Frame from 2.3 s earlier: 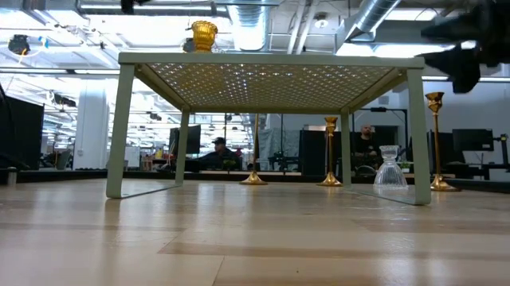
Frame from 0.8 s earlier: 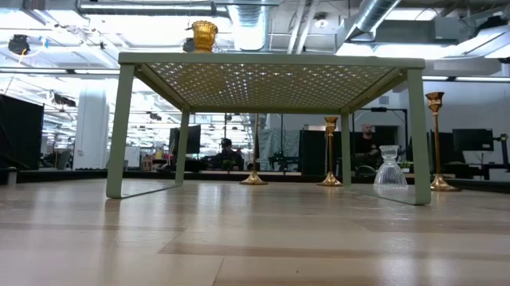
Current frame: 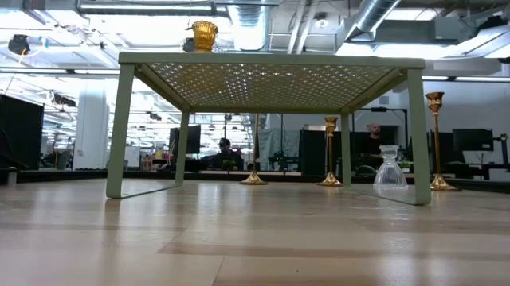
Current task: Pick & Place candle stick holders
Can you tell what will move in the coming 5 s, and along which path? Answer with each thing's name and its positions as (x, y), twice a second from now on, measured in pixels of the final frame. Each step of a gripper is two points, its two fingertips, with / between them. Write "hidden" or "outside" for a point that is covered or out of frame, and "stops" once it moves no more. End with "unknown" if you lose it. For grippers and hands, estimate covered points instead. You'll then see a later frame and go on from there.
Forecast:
clear ribbed glass candle holder: (390, 169) (390, 169) (390, 169) (390, 169) (390, 169) (390, 169) (390, 169) (390, 169) (390, 169) (382, 169) (380, 169)
robot's right gripper: outside outside (336, 27)/(347, 37) (357, 72)/(368, 76) (381, 113)/(389, 116) (382, 135)/(389, 137) (385, 153)/(393, 154) stops

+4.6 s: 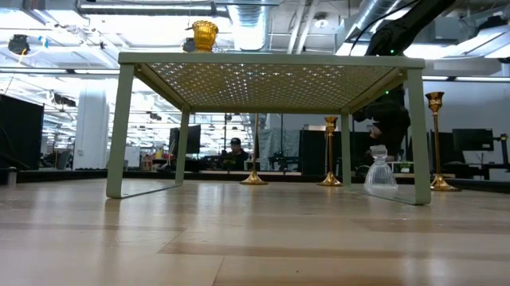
clear ribbed glass candle holder: (380, 169) (380, 169) (380, 169) (378, 169) (369, 168) (368, 168) (367, 168) (367, 168) (367, 168) (367, 168) (368, 162)
robot's right gripper: (392, 156)/(393, 156) (380, 155)/(387, 157) (377, 155)/(383, 157) (379, 155)/(383, 156) (381, 156)/(383, 156) (372, 153)/(380, 157) (362, 154)/(371, 157) (360, 165)/(369, 167) stops

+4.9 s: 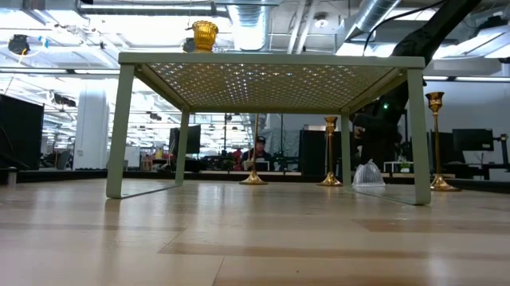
clear ribbed glass candle holder: (368, 167) (368, 145) hidden (339, 40) (307, 18) (257, 4) (208, 20) (198, 29) (197, 31) (203, 30) (207, 28)
robot's right gripper: (362, 165)/(366, 166) (362, 142)/(366, 143) (359, 93)/(363, 95) (336, 32)/(338, 39) outside/(312, 11) outside outside/(204, 8) (197, 11)/(203, 25) (197, 11)/(202, 26) (196, 10)/(203, 27) (195, 6)/(204, 29)

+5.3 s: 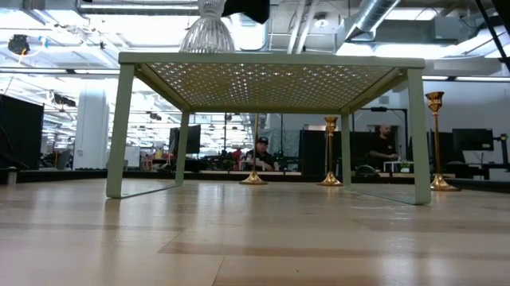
robot's right gripper: outside/(210, 15) outside/(245, 9) (249, 47)/(249, 47) (225, 36)/(225, 37) (246, 31)/(246, 31) outside (362, 40)/(375, 44) outside/(425, 9) outside outside outside

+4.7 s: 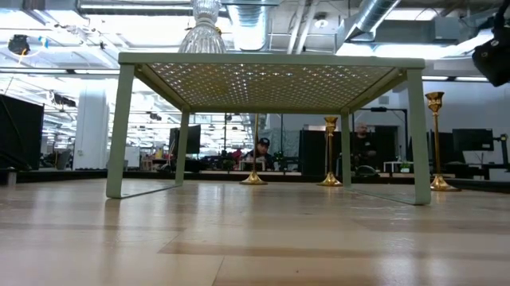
robot's right gripper: outside outside outside outside outside outside (502, 51)/(502, 79) (385, 25)/(390, 55) (298, 62)/(306, 81) (263, 82)/(272, 96) (257, 86)/(266, 98)

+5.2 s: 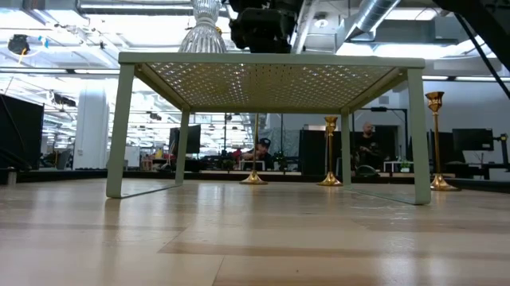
robot's right gripper: (253, 88)/(262, 99) (253, 87)/(263, 99) (253, 84)/(264, 98) (318, 7)/(324, 34) outside outside outside outside outside outside outside

